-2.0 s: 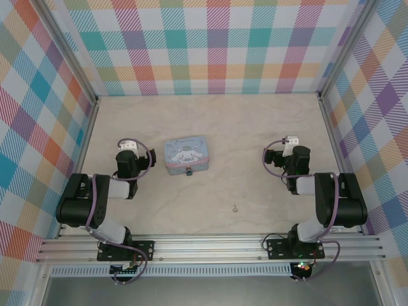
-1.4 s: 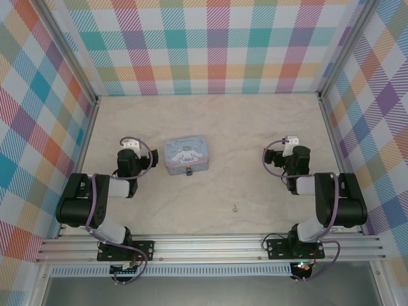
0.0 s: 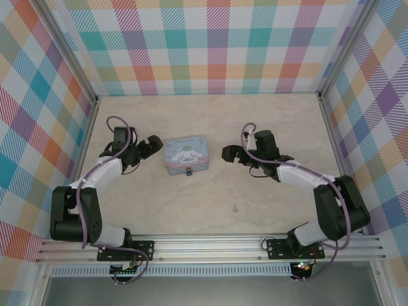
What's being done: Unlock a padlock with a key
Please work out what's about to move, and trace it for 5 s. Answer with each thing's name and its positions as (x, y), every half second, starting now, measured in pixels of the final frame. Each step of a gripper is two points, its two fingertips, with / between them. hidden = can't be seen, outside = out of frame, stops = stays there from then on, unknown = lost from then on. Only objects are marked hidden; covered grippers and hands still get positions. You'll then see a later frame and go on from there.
light blue cartoon tin box: (187, 155) (187, 155) (195, 154) (206, 156) (210, 157) stops
small blue padlock: (189, 172) (189, 172) (196, 171) (203, 173) stops
small silver key: (235, 208) (235, 208) (235, 208) (235, 208) (235, 208) hidden hidden hidden (210, 168) stops
robot's left gripper: (140, 153)/(157, 142) (161, 155)/(173, 147) (175, 149)/(184, 146) (191, 145)/(203, 144) (173, 135)/(192, 133) (162, 143)/(182, 140) (161, 143)/(181, 140) (163, 142)/(182, 140) (194, 144)/(199, 147) (208, 154)/(210, 157) (212, 157)/(213, 159)
robot's right gripper: (223, 151)/(240, 153) (213, 152)/(229, 154) (218, 158)/(235, 158) (234, 186)/(250, 187) (237, 206)/(247, 207) (235, 207)/(241, 208) (234, 208)/(238, 208) (235, 197)/(235, 197) (217, 169)/(217, 169) (209, 165)/(209, 165) (208, 165)/(208, 165)

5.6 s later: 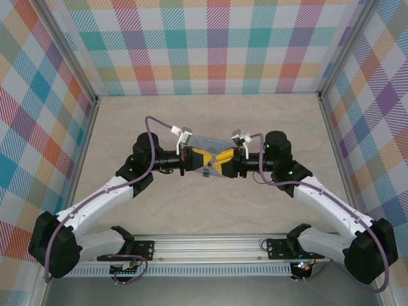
small silver key: (211, 164) (210, 161) (209, 157) (208, 156) (209, 157) (212, 155) (218, 151) (220, 150) (218, 151) stops
robot's left gripper: (210, 154)/(210, 154) (209, 148)/(209, 149) (209, 144)/(210, 144) (210, 144)/(210, 144) (210, 142)/(210, 143) (198, 140)/(207, 149) (190, 170)/(205, 176) (193, 171)/(208, 176) (195, 170)/(208, 174) (197, 170)/(209, 175) (203, 169)/(212, 174)
robot's right gripper: (214, 163)/(216, 156) (213, 159)/(214, 152) (210, 158)/(211, 154) (210, 156)/(210, 154) (210, 153)/(210, 153) (217, 160)/(217, 160) (229, 156)/(229, 156) (220, 150)/(221, 150) (218, 152)/(218, 152) stops

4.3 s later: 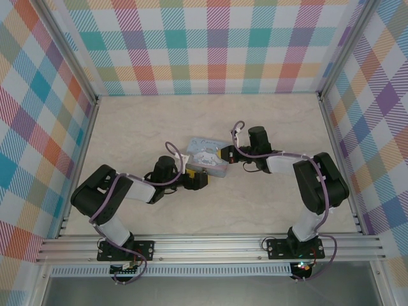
robot's left gripper: (196, 170)/(209, 175) (200, 169)/(210, 175) (206, 171)/(214, 175) stops

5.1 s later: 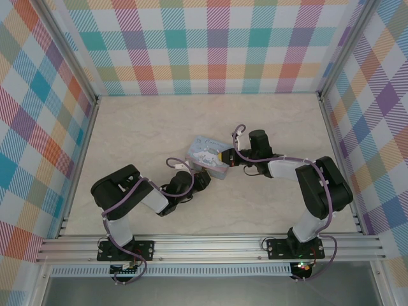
small blue padlock: (203, 172) (203, 172) (203, 172) (205, 172) (207, 172) (210, 172) (209, 169) (210, 164) stops
small silver key: (218, 154) (218, 154) (218, 154) (220, 159) (224, 169) (227, 176) (227, 165) (230, 166) (224, 179) (220, 177) (219, 174)
robot's left gripper: (205, 174)/(209, 172) (205, 174)/(209, 173) (207, 173)/(209, 172) (209, 173)/(210, 172) (210, 172)/(211, 172) (211, 173)/(212, 173) (207, 169)/(209, 169) (211, 166)/(212, 165) stops
robot's right gripper: (219, 155)/(219, 155) (219, 155)/(219, 155) (219, 155)/(219, 155) (221, 158)/(221, 158) (229, 174)/(229, 174) (228, 177)/(229, 177) (227, 167)/(227, 167) (232, 168)/(232, 168) (225, 181)/(225, 181) (221, 178)/(221, 178) (221, 177)/(221, 177)

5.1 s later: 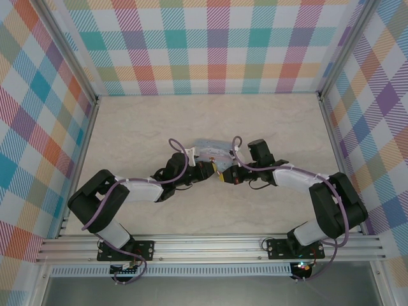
robot's right gripper: (220, 176)/(220, 176) (220, 177)/(220, 177) (220, 178)/(220, 178) (219, 177)/(219, 177) (220, 179)/(220, 179) (222, 176)/(222, 176) (221, 178)/(221, 178) (221, 176)/(221, 176) (221, 174)/(221, 174) (220, 172)/(220, 172) (221, 167)/(221, 167)

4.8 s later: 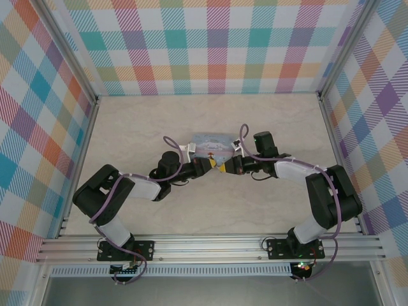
small silver key: (217, 168) (218, 167) (219, 165) (218, 163) (218, 161) (219, 161) (221, 162) (222, 161) (220, 160) stops
robot's right gripper: (221, 167)/(221, 167) (221, 167)/(221, 167) (221, 164)/(221, 164) (221, 163)/(221, 163) (220, 161)/(220, 161) (221, 162)/(221, 162) (224, 161)/(224, 161) (225, 159)/(225, 159) stops

